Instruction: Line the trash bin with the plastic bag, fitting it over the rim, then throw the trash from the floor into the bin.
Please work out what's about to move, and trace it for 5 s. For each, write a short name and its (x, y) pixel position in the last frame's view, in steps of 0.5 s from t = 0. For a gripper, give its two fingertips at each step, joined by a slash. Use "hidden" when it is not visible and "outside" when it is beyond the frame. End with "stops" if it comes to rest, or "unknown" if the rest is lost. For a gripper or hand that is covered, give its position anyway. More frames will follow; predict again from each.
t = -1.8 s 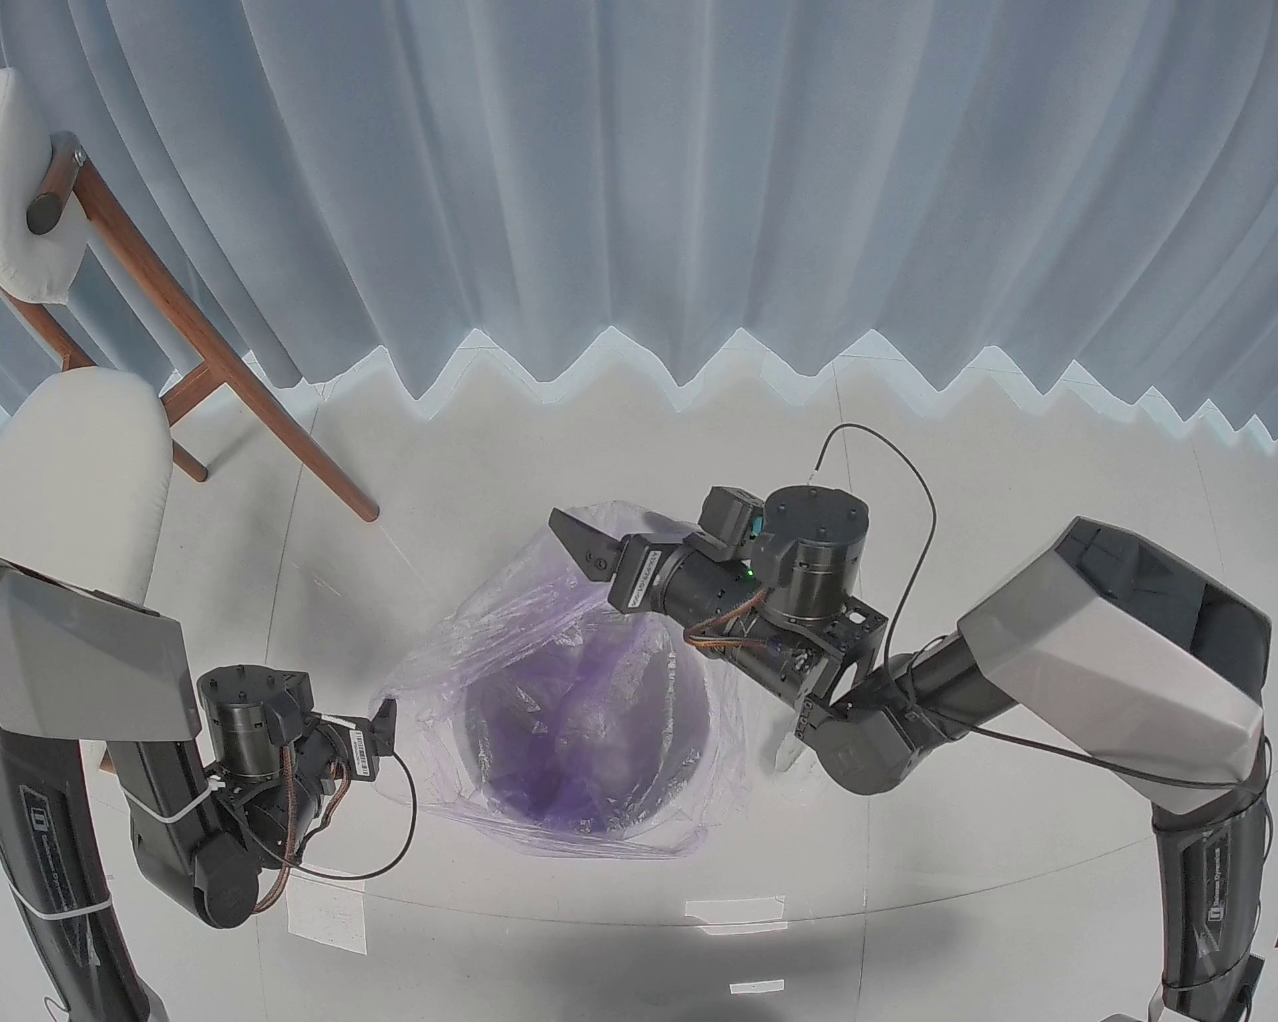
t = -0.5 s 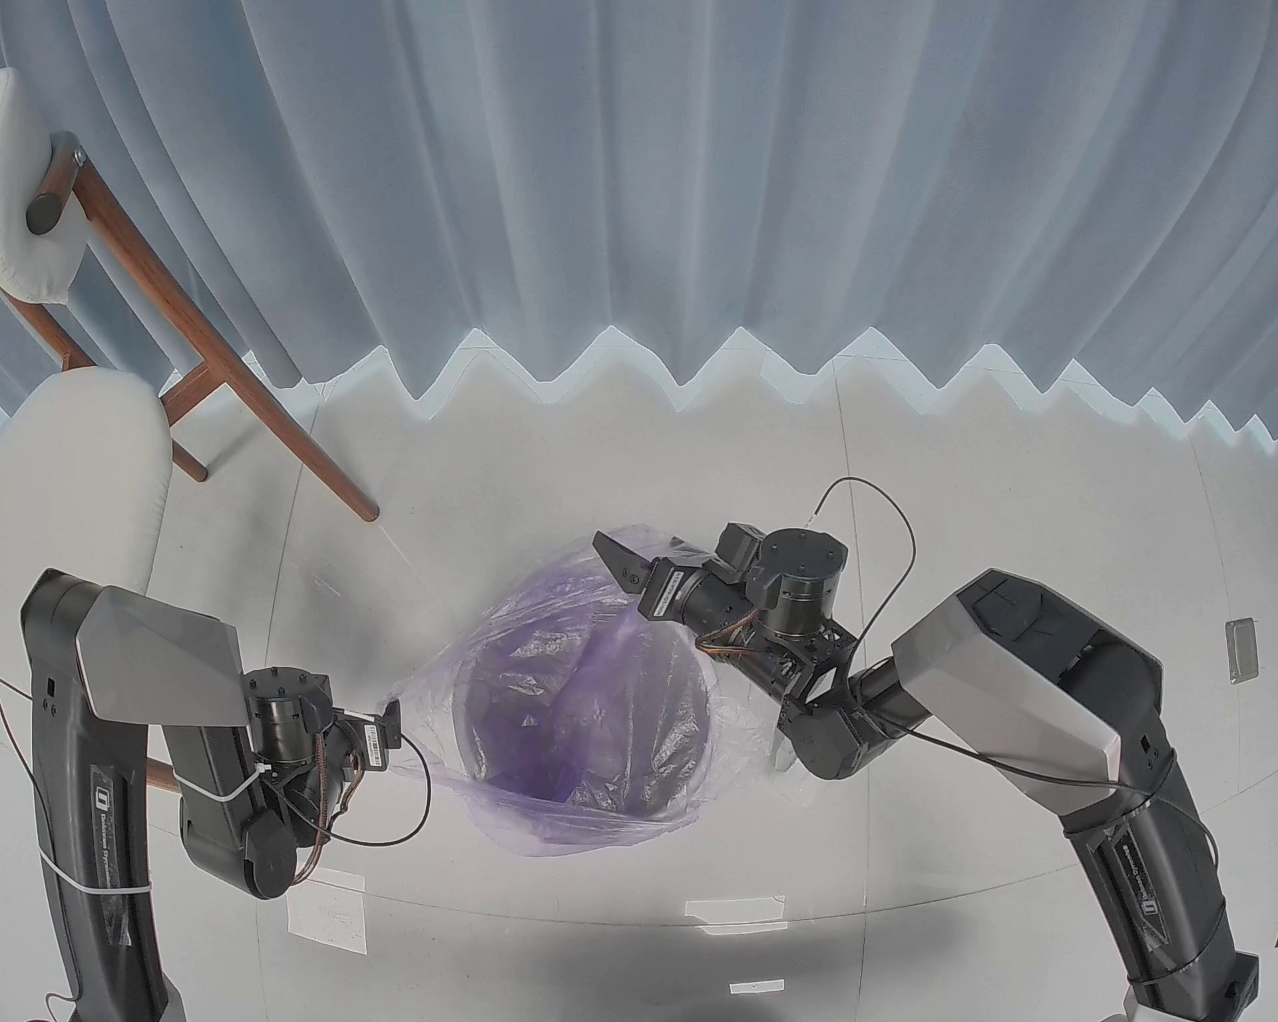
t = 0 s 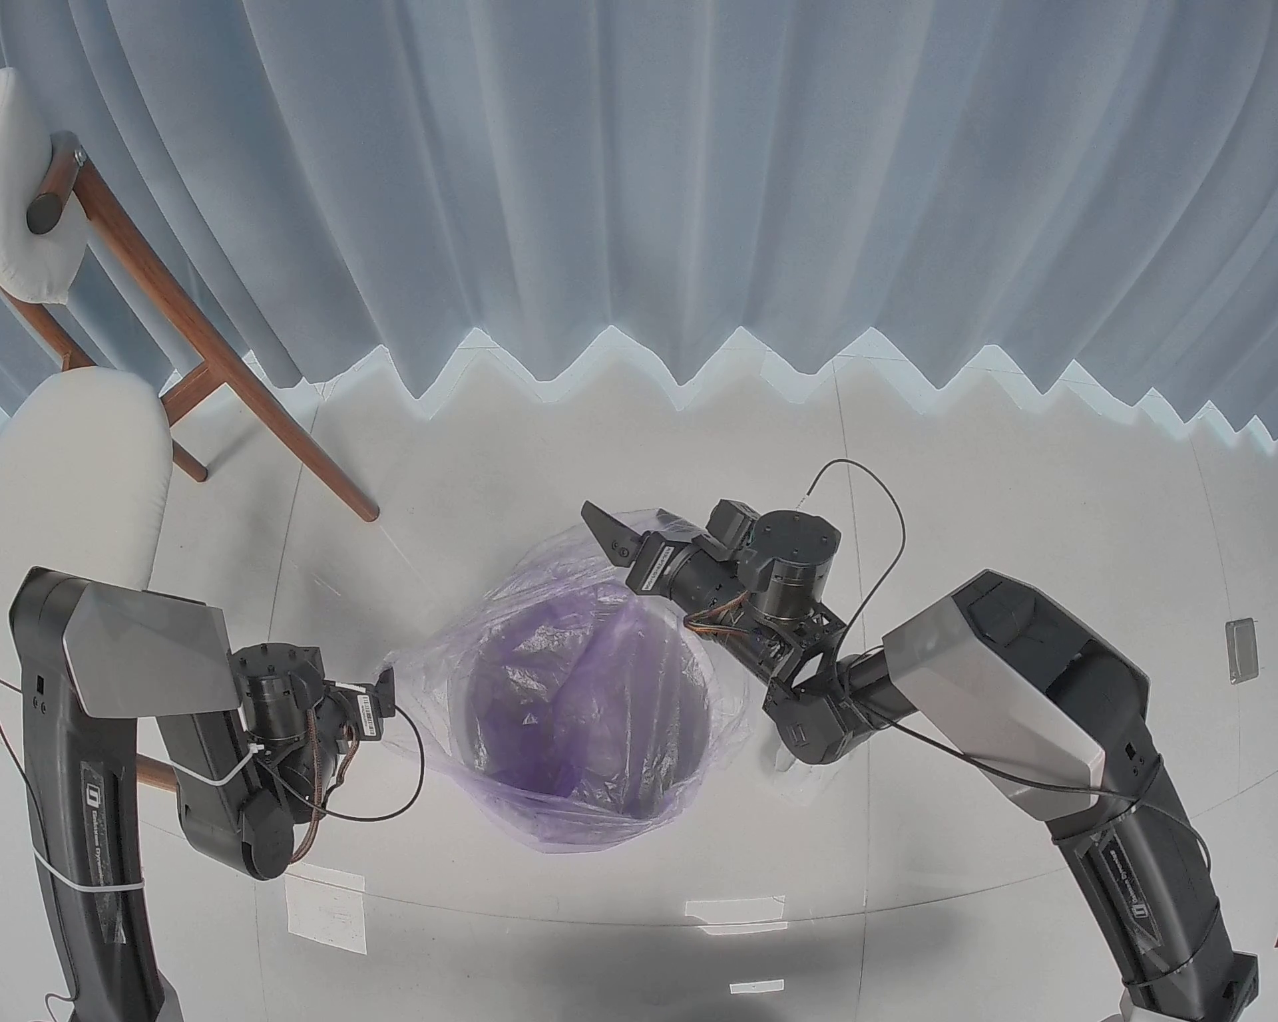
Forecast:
purple plastic bag: (577, 691) (581, 699) (576, 714) stops
round trash bin: (585, 709) (585, 707) (577, 719) (571, 729) stops
robot's left gripper: (300, 673)/(386, 674) (306, 684)/(390, 684) (313, 699)/(396, 701) (317, 705)/(401, 709) (299, 710)/(387, 717) (303, 706)/(395, 716) (334, 723)/(427, 751) (425, 757)/(502, 822) (384, 764)/(410, 864) (460, 684)/(524, 784) (537, 716)/(578, 832)
robot's right gripper: (590, 512)/(662, 521) (607, 531)/(676, 540) (614, 556)/(683, 564) (618, 567)/(685, 574) (636, 580)/(704, 588) (654, 589)/(718, 607) (686, 631)/(744, 649) (731, 621)/(779, 640) (738, 616)/(782, 635) (762, 589)/(801, 610) (812, 523)/(837, 557)

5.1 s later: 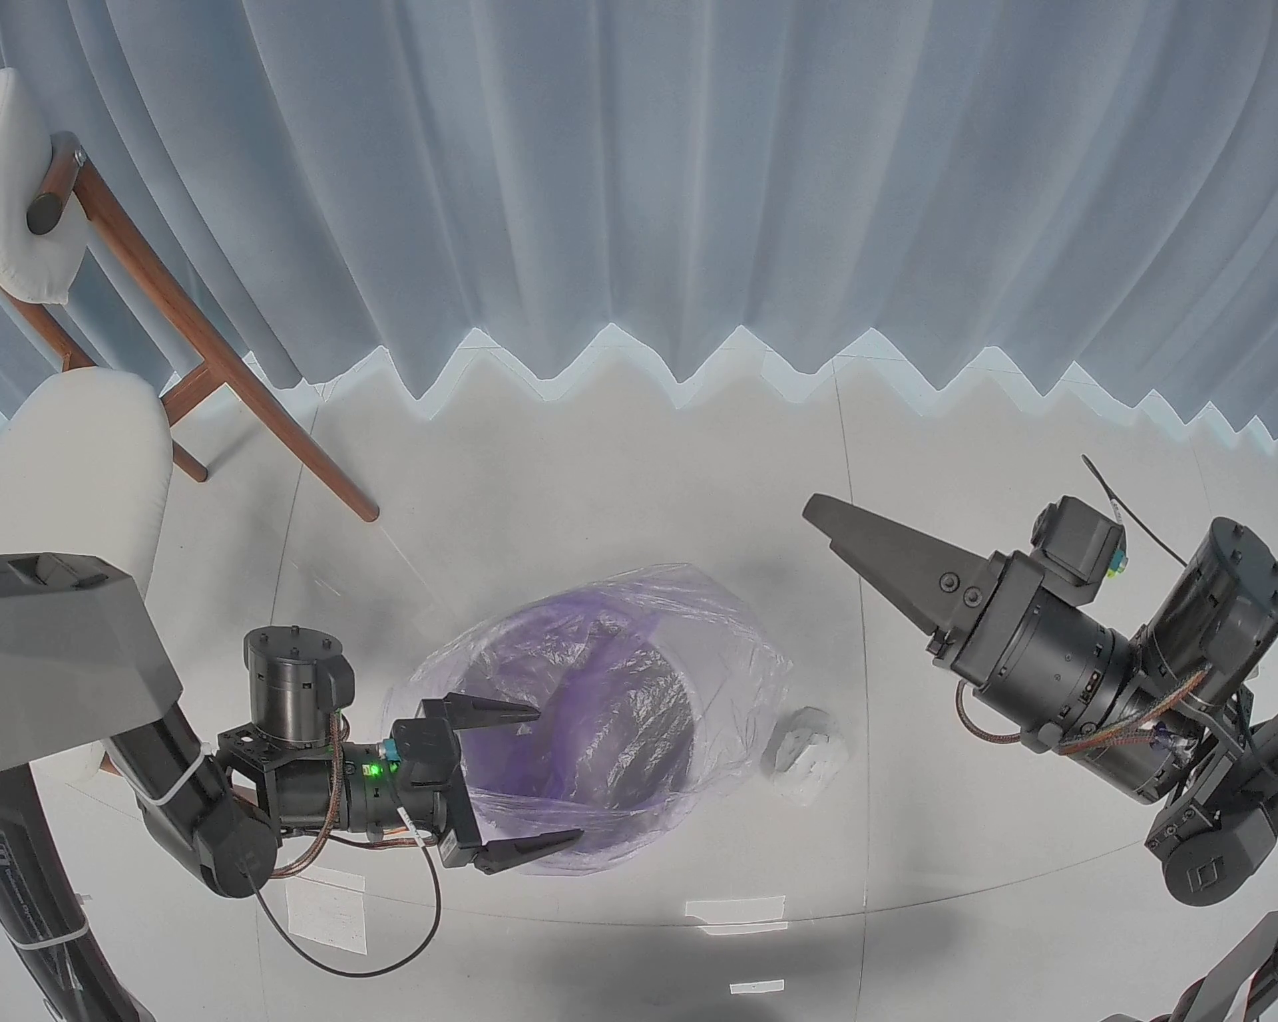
purple plastic bag: (579, 719) (579, 719) (579, 720) (577, 731) (571, 748) stops
robot's left gripper: (536, 718)/(576, 832) (553, 735)/(589, 839) (569, 786)/(584, 828) (559, 873)/(560, 878) (528, 959)/(530, 964) (545, 966)/(553, 986) (513, 926)/(555, 1021) (417, 760)/(512, 840) (338, 734)/(432, 768) (352, 745)/(439, 771) (385, 781)/(425, 793)
robot's right gripper: (817, 516)/(840, 552) (822, 510)/(843, 547) (818, 518)/(840, 553) (812, 525)/(836, 559) (808, 531)/(834, 563) (795, 549)/(826, 578) (773, 596)/(824, 609) (742, 679)/(824, 655) (705, 708)/(790, 673) (739, 678)/(760, 670) (748, 667)/(753, 665)

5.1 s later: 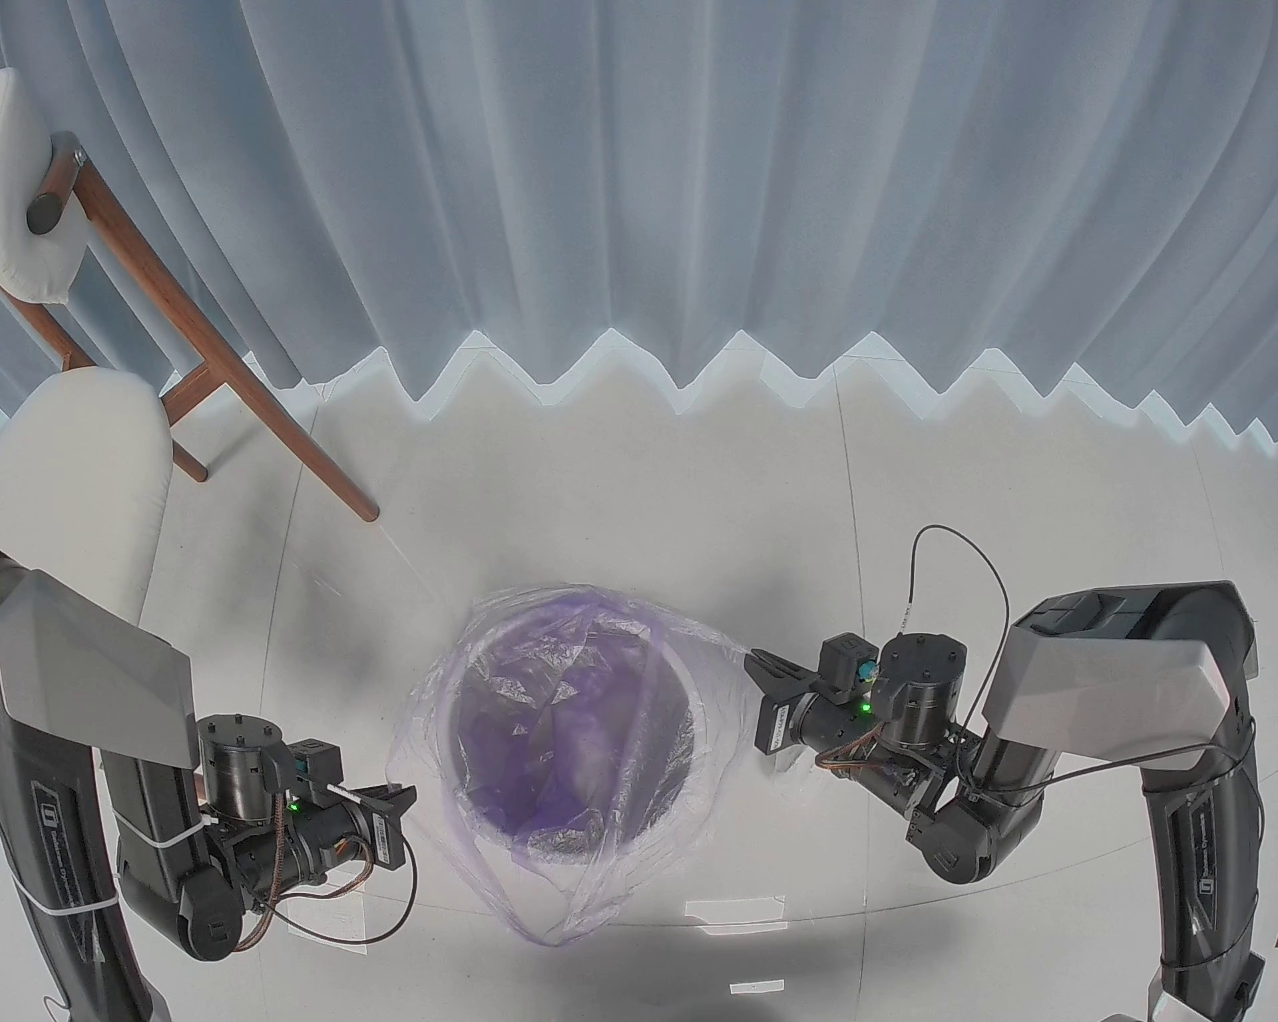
purple plastic bag: (571, 752) (579, 743) (574, 736) (573, 735) (573, 736) (572, 738) (571, 739) (571, 739) (571, 749) (570, 784) (574, 786)
round trash bin: (571, 733) (571, 733) (571, 733) (571, 733) (571, 733) (571, 733) (571, 733) (571, 733) (571, 745) (570, 793) (573, 785)
robot's left gripper: (400, 790)/(412, 793) (413, 823)/(416, 824) (405, 804)/(409, 805) (400, 803)/(404, 804) (359, 810)/(442, 831) (330, 763)/(419, 790) (291, 668)/(383, 695) (253, 566)/(347, 596) (237, 343)/(275, 259) (252, 386)/(251, 300) (262, 500)/(309, 488)
robot's right gripper: (751, 662)/(756, 660) (769, 637)/(774, 636) (756, 638)/(760, 637) (763, 640)/(767, 640) (732, 642)/(806, 636) (695, 690)/(777, 681) (641, 691)/(738, 672) (645, 734)/(739, 710) (634, 756)/(726, 730) (669, 754)/(682, 751) (692, 734)/(706, 732)

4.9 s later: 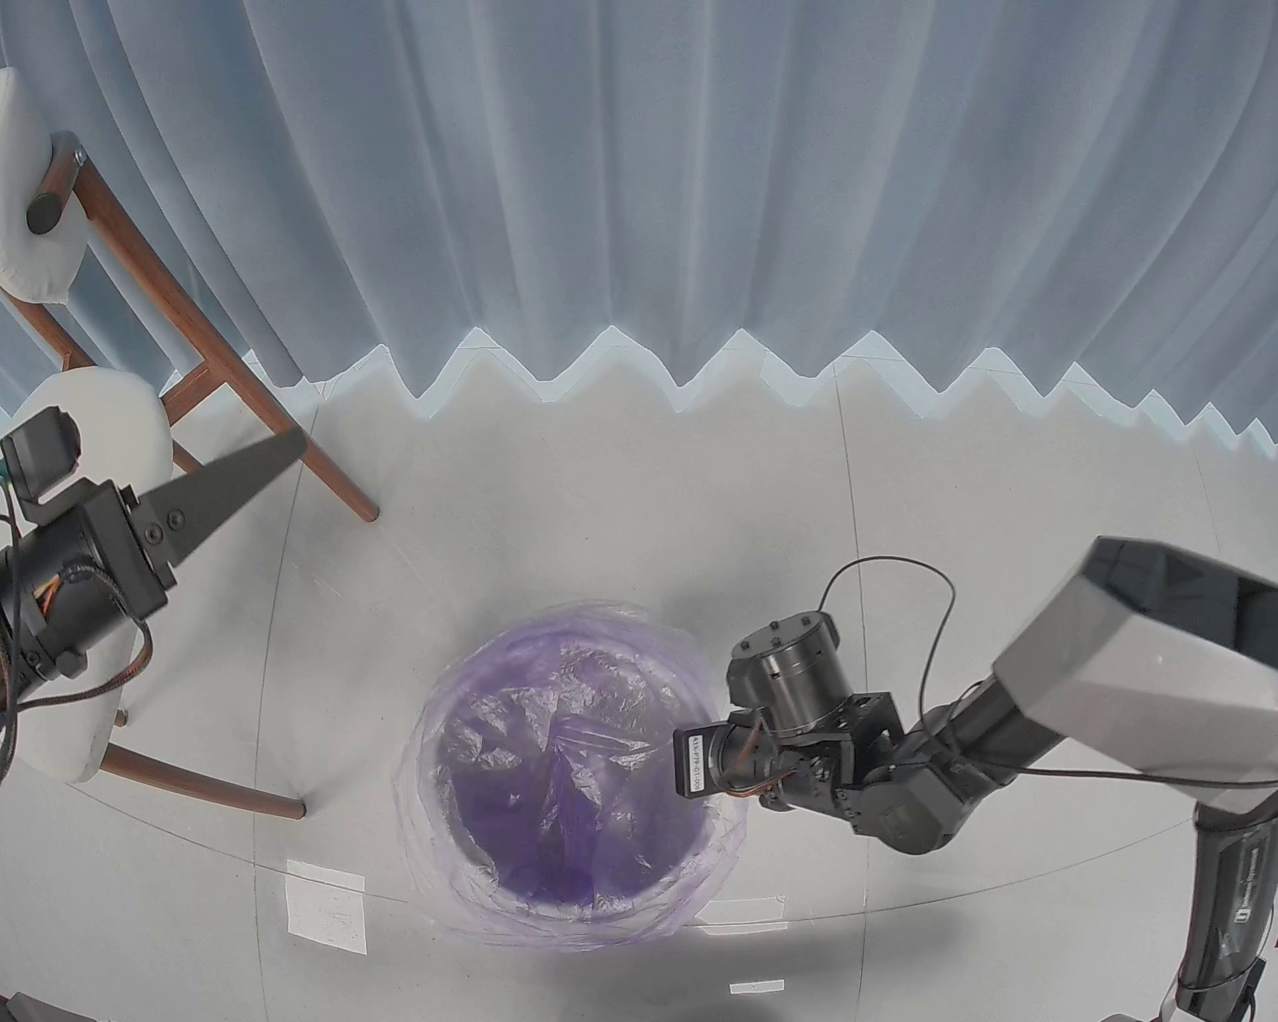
purple plastic bag: (573, 781) (579, 810) (585, 840) (575, 875) (567, 901) (564, 892) (561, 884) (585, 816) (598, 800) (610, 744) (591, 670)
round trash bin: (571, 778) (579, 812) (587, 846) (575, 885) (565, 914) (563, 902) (561, 890) (597, 804) (597, 788) (613, 729) (596, 654)
robot's left gripper: (253, 459)/(296, 446) (268, 557)/(326, 543) (330, 647)/(393, 662) (372, 707)/(436, 742) (388, 734)/(455, 780) (425, 737)/(428, 740) (421, 730)/(424, 732) (410, 707)/(414, 708) (414, 694)/(418, 695) (341, 645)/(414, 667) (325, 614)/(397, 641)
robot's right gripper: (683, 740)/(696, 738) (731, 727)/(744, 725) (721, 789)/(734, 784) (700, 830)/(713, 824) (687, 854)/(700, 847) (682, 851)/(696, 844) (682, 813)/(695, 806) (741, 710)/(753, 706) (744, 689)/(756, 686) (759, 641)/(771, 641) (727, 588)/(738, 594)

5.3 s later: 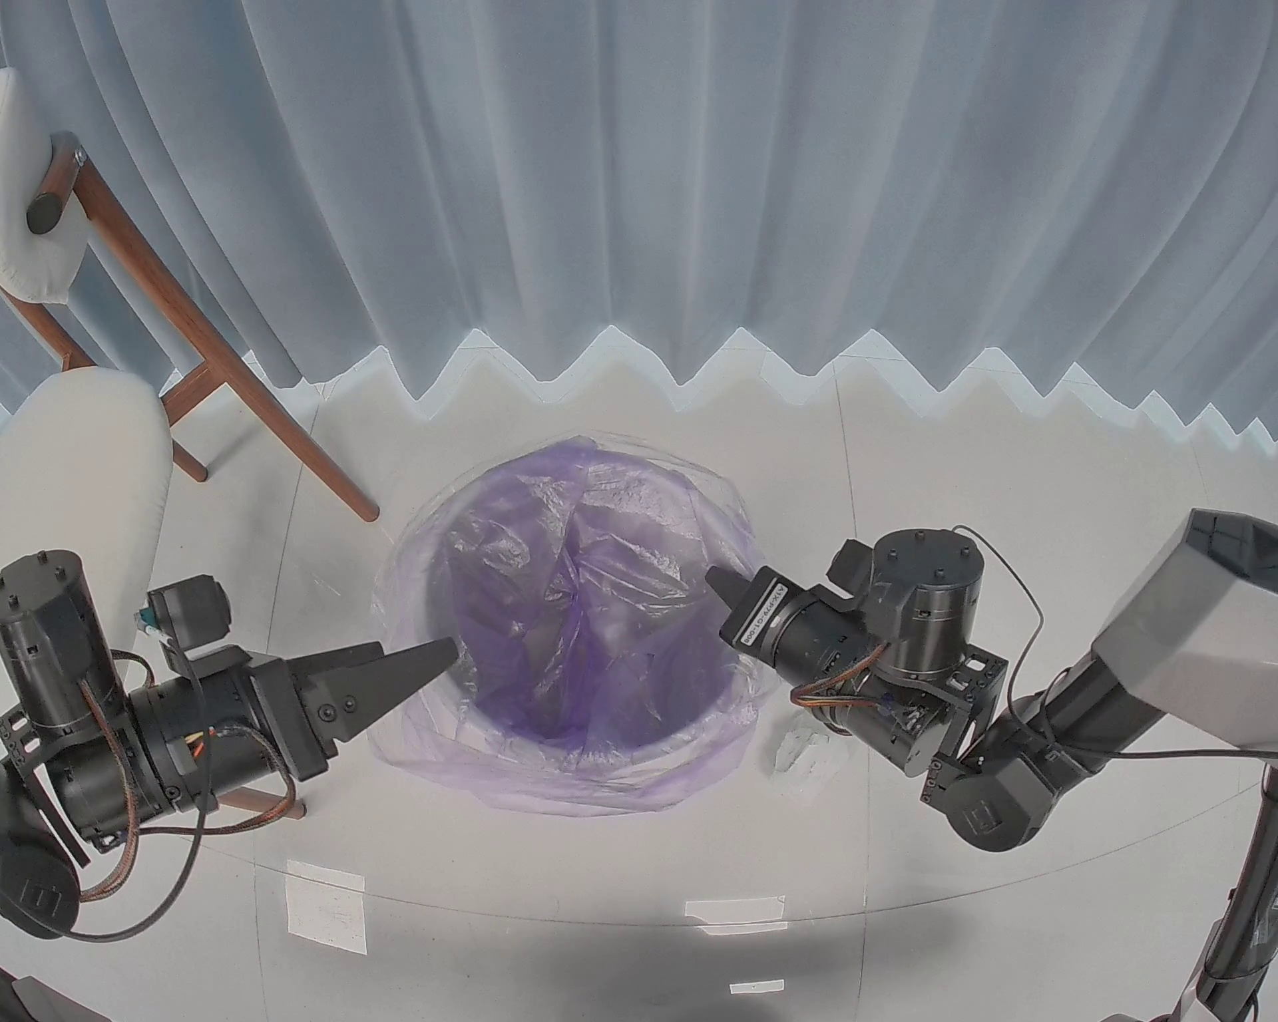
purple plastic bag: (575, 625) (587, 607) (597, 615) (583, 623) (589, 629) (595, 595) (632, 561) (644, 554) (641, 571) stops
round trash bin: (581, 609) (593, 597) (601, 605) (587, 617) (595, 601) (605, 565) (645, 524) (659, 519) (653, 533) (650, 533) (651, 523)
robot's left gripper: (380, 648)/(449, 651) (491, 758)/(569, 727) (554, 798)/(632, 763) (595, 799)/(599, 797) (617, 850)/(621, 849) (592, 820)/(595, 818) (598, 836)/(602, 835) (547, 822)/(551, 821) (492, 736)/(568, 699) (522, 735)/(533, 730) (536, 744)/(540, 742)
robot's right gripper: (714, 576)/(726, 582) (720, 567)/(731, 573) (720, 577)/(731, 581) (711, 580)/(723, 583) (717, 563)/(728, 567) (736, 532)/(746, 538) (781, 489)/(790, 496) (789, 496)/(798, 504) (784, 508)/(793, 515) (777, 512)/(787, 519) (780, 497)/(789, 505)

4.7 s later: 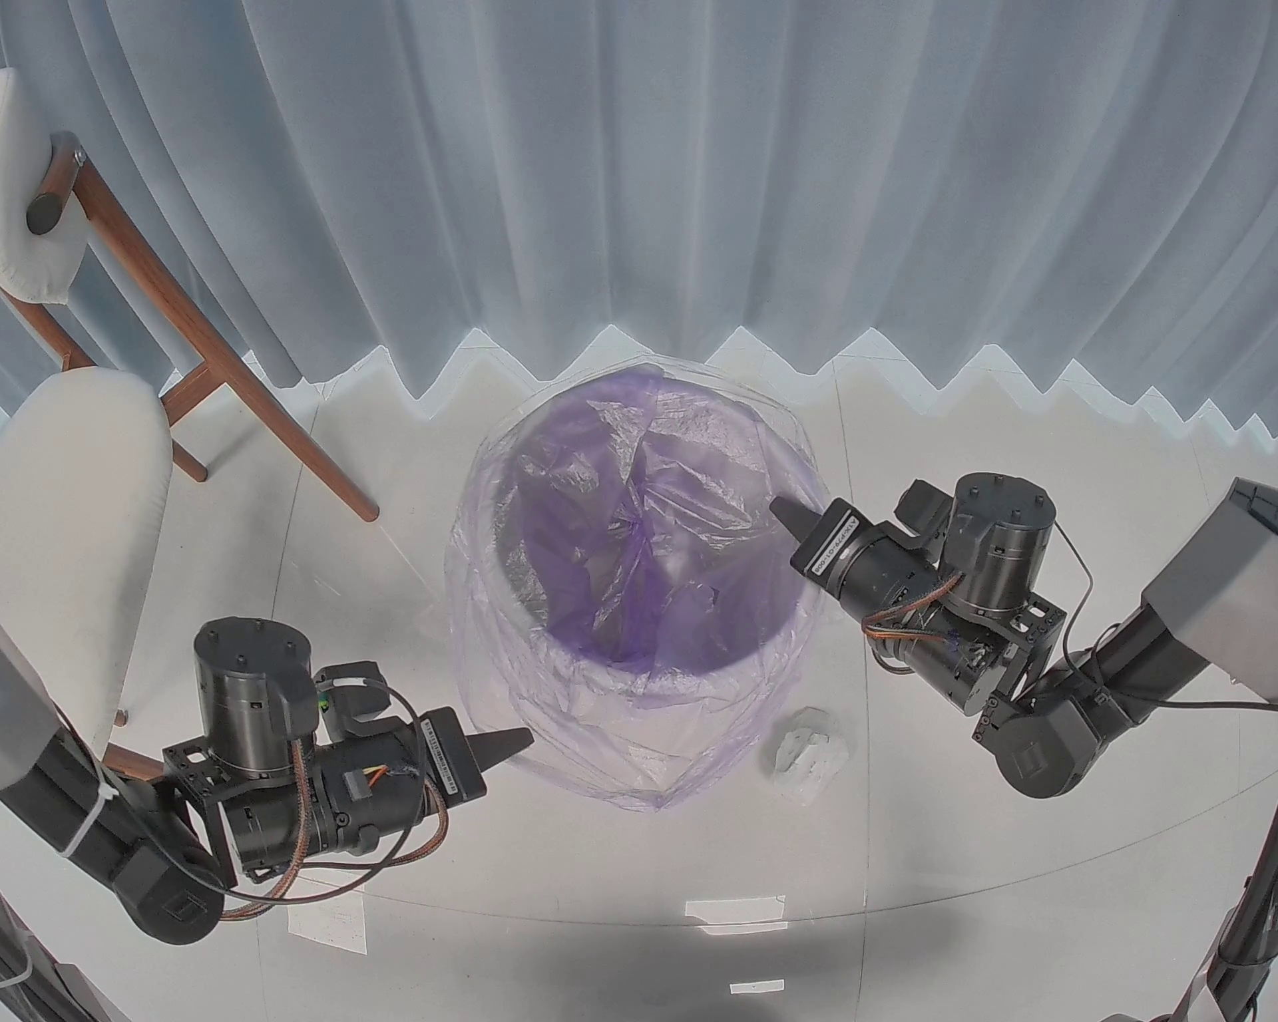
purple plastic bag: (637, 573) (645, 562) (647, 575) (639, 629) (625, 700) (610, 743) (604, 747) (606, 738) (610, 720) (608, 699) (605, 677)
round trash bin: (649, 533) (651, 518) (650, 524) (638, 588) (620, 683) (600, 737) (588, 738) (581, 729) (574, 715) (573, 695) (573, 673)
robot's left gripper: (524, 741)/(528, 739) (540, 741)/(543, 740) (491, 840)/(573, 838) (461, 800)/(545, 812) (404, 730)/(489, 712) (409, 743)/(494, 723) (461, 744)/(472, 742) (452, 731)/(463, 729) (441, 689)/(450, 688) (436, 675)/(446, 674) (443, 656)/(453, 654)
robot's right gripper: (778, 508)/(788, 515) (781, 491)/(790, 499) (783, 491)/(792, 499) (761, 558)/(772, 563) (736, 607)/(750, 605) (708, 661)/(722, 657) (697, 663)/(711, 659) (676, 657)/(773, 634) (738, 579)/(818, 574) (767, 563)/(833, 572) (783, 551)/(844, 567)

